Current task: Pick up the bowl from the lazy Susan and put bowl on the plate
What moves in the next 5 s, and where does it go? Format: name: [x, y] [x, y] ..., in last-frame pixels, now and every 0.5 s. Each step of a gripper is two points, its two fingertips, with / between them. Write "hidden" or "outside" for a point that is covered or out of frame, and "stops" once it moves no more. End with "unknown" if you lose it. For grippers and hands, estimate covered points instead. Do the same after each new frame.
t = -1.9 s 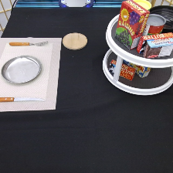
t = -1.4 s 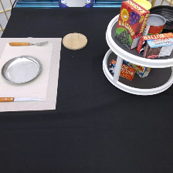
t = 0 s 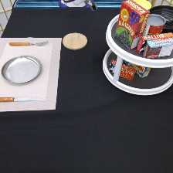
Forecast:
black bowl: [164, 18] [164, 18] [164, 18] [164, 18] [164, 18] [162, 18] [159, 16] [153, 15] [149, 15] stops
red raisins box: [132, 25] [132, 25] [132, 25] [132, 25] [132, 25] [134, 26] [139, 29] [150, 33] [158, 35] stops
green canister with yellow lid: [138, 17] [138, 17] [138, 17] [138, 17] [138, 17] [138, 18] [139, 20] [141, 25] [144, 27] stops
red tin can: [154, 26] [154, 26] [154, 26] [154, 26] [154, 27] [155, 27] [159, 27] [163, 27] hidden hidden hidden
red butter box: [155, 43] [155, 43] [155, 43] [155, 43] [156, 43] [158, 43] [163, 43] [170, 41] [171, 41] stops
blue and brown chocolate box: [159, 48] [159, 48] [159, 48] [159, 48] [160, 48] [162, 48] [169, 47] [171, 47] hidden hidden hidden
red butter box: [122, 70] [122, 70] [122, 70] [122, 70] [122, 70] [124, 72] [129, 75] [139, 78] [145, 78] stops
blue and yellow box: [137, 64] [137, 64] [137, 64] [137, 64] [137, 64] [138, 64] [139, 64] [141, 64] stops
yellow and blue pineapple can: hidden hidden hidden hidden hidden hidden hidden [119, 51] [117, 54] stops
gripper: [97, 8]/outside [100, 16]/[118, 3] [100, 27]/[117, 15] [101, 31]/[118, 20] [101, 34]/[117, 24] [100, 36]/[116, 26] [100, 41]/[117, 31] [101, 49]/[119, 39] [103, 53]/[122, 43] [104, 41]/[123, 28] [102, 29]/[120, 15]

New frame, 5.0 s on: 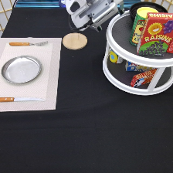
black bowl: [149, 15] [149, 15] [149, 15] [149, 15] [147, 15] [141, 17] [138, 19] [135, 21] [133, 23] stops
red raisins box: [158, 35] [158, 35] [158, 35] [158, 35] [160, 35] [168, 35] [171, 36] [171, 38] [171, 39] stops
green canister with yellow lid: [144, 27] [144, 27] [144, 27] [144, 27] [144, 27] [150, 30] [155, 30] [159, 30] [163, 29] stops
red tin can: hidden hidden hidden hidden hidden [167, 23] [166, 22] [164, 20] [163, 19] stops
red butter box: [171, 41] [171, 41] [171, 41] [171, 41] [171, 41] hidden hidden hidden [165, 18] stops
red butter box: [145, 78] [145, 78] [145, 78] [145, 78] [147, 78] [155, 76] [159, 74] [161, 71] [163, 68] stops
blue and yellow box: [141, 63] [141, 63] [141, 63] [141, 63] [142, 63] [143, 63] [144, 62] [144, 62] stops
yellow and blue pineapple can: [117, 54] [117, 54] [117, 54] [117, 54] [117, 56] [117, 61] [121, 65] [125, 69] [129, 73] stops
gripper: [102, 29]/[120, 15] [103, 27]/[120, 14] [104, 30]/[121, 18] [102, 34]/[119, 23] [102, 35]/[118, 24] [99, 41]/[117, 32] [100, 48]/[118, 39] [105, 54]/[124, 45] [108, 55]/[128, 46] [98, 44]/[118, 33] [89, 27]/[109, 13]

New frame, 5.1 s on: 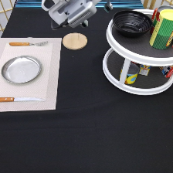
black bowl: [132, 24] [132, 24] [132, 24] [132, 24] [132, 24] [135, 24] [131, 27] [115, 18] [91, 11] [66, 17] [43, 23]
gripper: [87, 24]/[107, 11] [85, 18]/[104, 5] [98, 17]/[118, 4] [107, 26]/[128, 17] [103, 27]/[124, 22] [112, 21]/[122, 21] [111, 22]/[111, 22] [97, 7]/[97, 7] outside outside [29, 9]/[29, 9]

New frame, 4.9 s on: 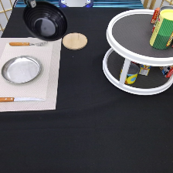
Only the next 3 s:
black bowl: [45, 21] [35, 30] [25, 40] [16, 49] [15, 58] [19, 64] [18, 68]
gripper: [31, 6]/[31, 6] [24, 16]/[24, 16] [19, 23]/[19, 23] [13, 32]/[13, 32] [15, 42]/[15, 42] [19, 49]/[19, 49] [19, 54]/[19, 54]

